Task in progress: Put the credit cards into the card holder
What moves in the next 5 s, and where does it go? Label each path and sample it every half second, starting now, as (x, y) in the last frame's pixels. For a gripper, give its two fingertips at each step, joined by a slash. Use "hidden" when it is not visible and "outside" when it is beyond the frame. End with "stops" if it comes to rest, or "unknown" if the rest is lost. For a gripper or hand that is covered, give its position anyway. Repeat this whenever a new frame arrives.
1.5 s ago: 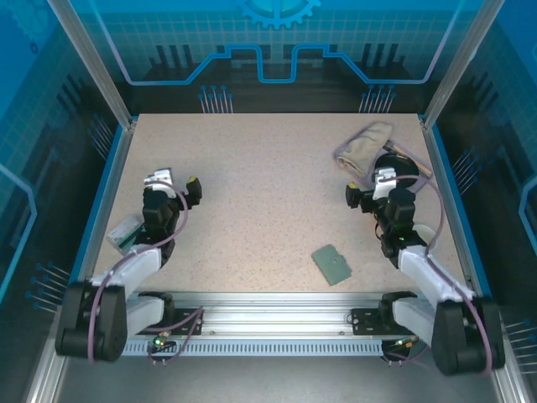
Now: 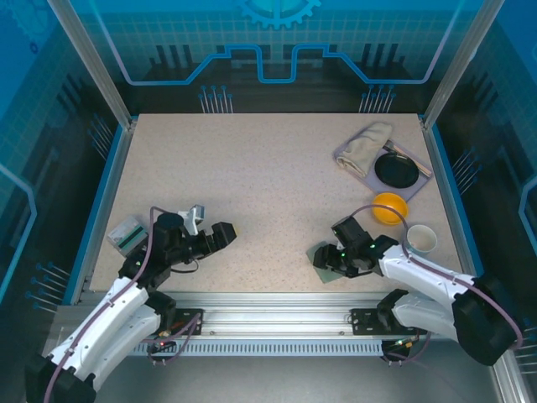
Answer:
green card holder wallet: (326, 262) (303, 260) (294, 259) (296, 259) (297, 258) (298, 257) (299, 256) (299, 256) (299, 256) (303, 256) (319, 254)
robot's left gripper: (220, 241)/(237, 232) (221, 252)/(236, 239) (241, 259)/(256, 248) (270, 268)/(283, 261) (280, 260)/(289, 254) (284, 258)/(291, 253) (289, 254)/(292, 252) (291, 252)/(293, 251) (290, 253)/(292, 252) stops
robot's right gripper: (317, 263)/(332, 268) (285, 256)/(300, 262) (297, 246)/(306, 248) (307, 267)/(315, 268) (306, 261)/(313, 261) (307, 262)/(311, 262) (309, 260)/(315, 260) (302, 247)/(315, 247) (297, 253)/(313, 252) (301, 252)/(315, 250) (319, 252)/(327, 251)

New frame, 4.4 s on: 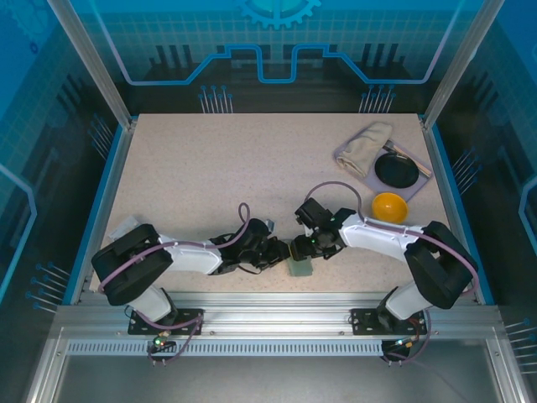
green card holder wallet: (299, 257) (319, 254) (319, 254) (319, 254) (318, 254) (318, 254) (318, 254) (320, 255) (323, 256) (326, 258) (327, 259)
robot's left gripper: (288, 255)/(290, 254) (286, 251)/(289, 250) (294, 251)/(300, 247) (301, 252)/(309, 247) (304, 251)/(307, 249) (301, 253)/(309, 249) (304, 253)/(308, 251) (308, 249)/(308, 249) (306, 252)/(306, 252) (303, 251)/(303, 251) (305, 248)/(310, 245)
robot's right gripper: (299, 254)/(315, 251) (320, 252)/(326, 251) (324, 244)/(332, 244) (325, 256)/(331, 257) (324, 256)/(330, 257) (324, 256)/(330, 257) (324, 256)/(329, 257) (320, 250)/(330, 252) (313, 250)/(327, 250) (327, 252)/(332, 252) (331, 253)/(332, 253)

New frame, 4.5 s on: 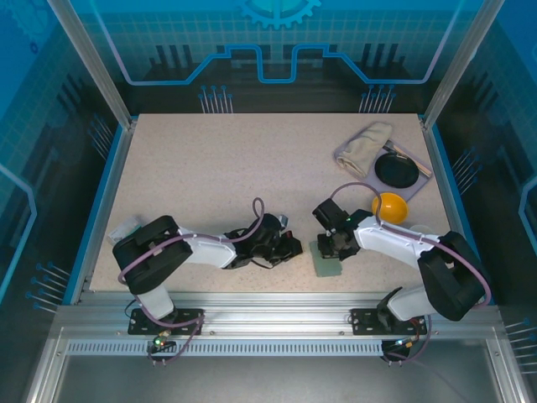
green card holder wallet: (326, 258) (327, 259) (329, 261) (331, 262) (332, 262) (323, 260) (312, 256) (302, 254) stops
robot's left gripper: (303, 251)/(303, 251) (305, 248)/(310, 245) (310, 254)/(319, 249) (313, 254)/(320, 250) (316, 252)/(317, 252) (308, 251)/(308, 251) (296, 248)/(296, 248) (275, 234)/(288, 229) (160, 210)/(183, 188) (106, 255)/(116, 223) (111, 253)/(113, 222)
robot's right gripper: (327, 252)/(332, 252) (330, 253)/(332, 253) (330, 253)/(332, 253) (329, 253)/(331, 253) (332, 254)/(334, 254) (343, 254)/(343, 254) (336, 255)/(343, 256) (318, 224)/(337, 226) (282, 206)/(303, 206) (268, 217)/(289, 214) (268, 220)/(289, 217)

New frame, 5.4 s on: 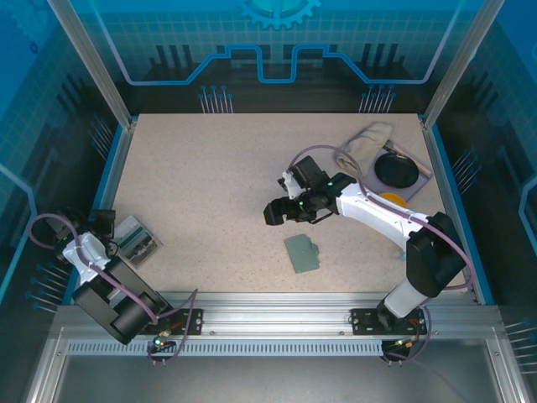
clear plastic box of cards: (134, 242) (138, 238) (168, 225) (203, 216) (246, 216) (267, 216) (278, 212) (292, 210) stops
black credit card: (140, 248) (143, 244) (170, 233) (202, 225) (241, 224) (261, 223) (272, 218) (285, 215) stops
robot's left gripper: (110, 249)/(111, 218) (120, 247)/(119, 218) (149, 232)/(153, 204) (186, 216)/(196, 192) (234, 211)/(250, 190) (254, 207)/(270, 187) (270, 196)/(286, 177) (295, 185)/(314, 168) (256, 192)/(278, 176) (231, 228)/(252, 209) (229, 229)/(248, 211)
robot's right gripper: (268, 220)/(289, 218) (268, 222)/(289, 220) (270, 226)/(292, 223) (280, 227)/(301, 226) (286, 228)/(302, 230) (275, 223)/(289, 227) (281, 213)/(293, 220) (303, 208)/(318, 216) (297, 209)/(310, 205) (287, 217)/(298, 208) (286, 216)/(296, 205)

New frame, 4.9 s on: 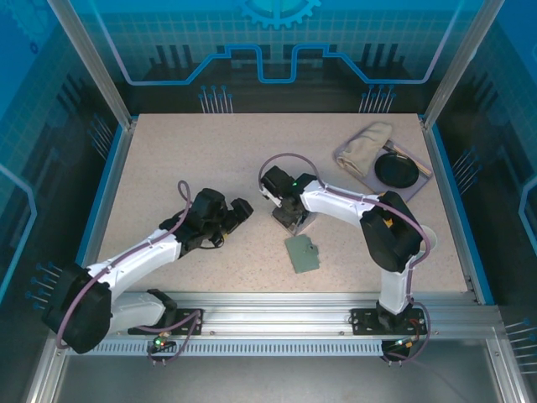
robot's right gripper: (286, 218)/(296, 207) (288, 212)/(297, 202) (290, 210)/(296, 203) (291, 208)/(296, 203) (292, 207)/(298, 202) (291, 212)/(299, 204) (294, 208)/(302, 199) (293, 207)/(300, 200) (293, 210)/(302, 201) (296, 204)/(304, 196) (300, 191)/(316, 182)

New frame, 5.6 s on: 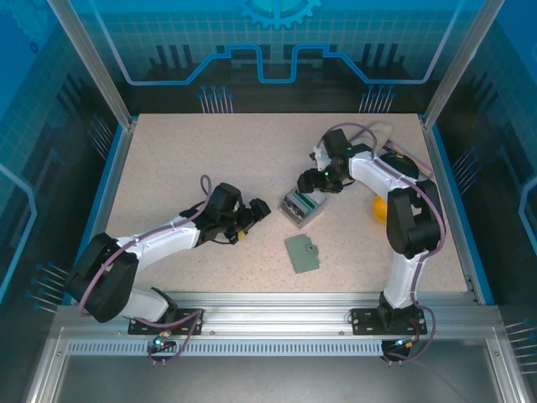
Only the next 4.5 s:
black credit card: (294, 209) (291, 211) (289, 212) (285, 213) (284, 211) (284, 211) (286, 210) (287, 208) (291, 201) (298, 188)
robot's left gripper: (247, 231)/(267, 214) (248, 230)/(268, 212) (238, 226)/(258, 209) (237, 229)/(257, 211) (237, 229)/(257, 211) (237, 229)/(257, 211) (237, 230)/(257, 212) (237, 230)/(257, 212) (239, 229)/(259, 212) (259, 213)/(274, 196)
robot's right gripper: (301, 191)/(318, 191) (302, 200)/(321, 199) (287, 214)/(300, 205) (291, 214)/(302, 205) (293, 210)/(302, 202) (295, 208)/(301, 203) (297, 206)/(301, 202) (298, 202)/(299, 201) (298, 200)/(298, 200) (310, 188)/(310, 188)

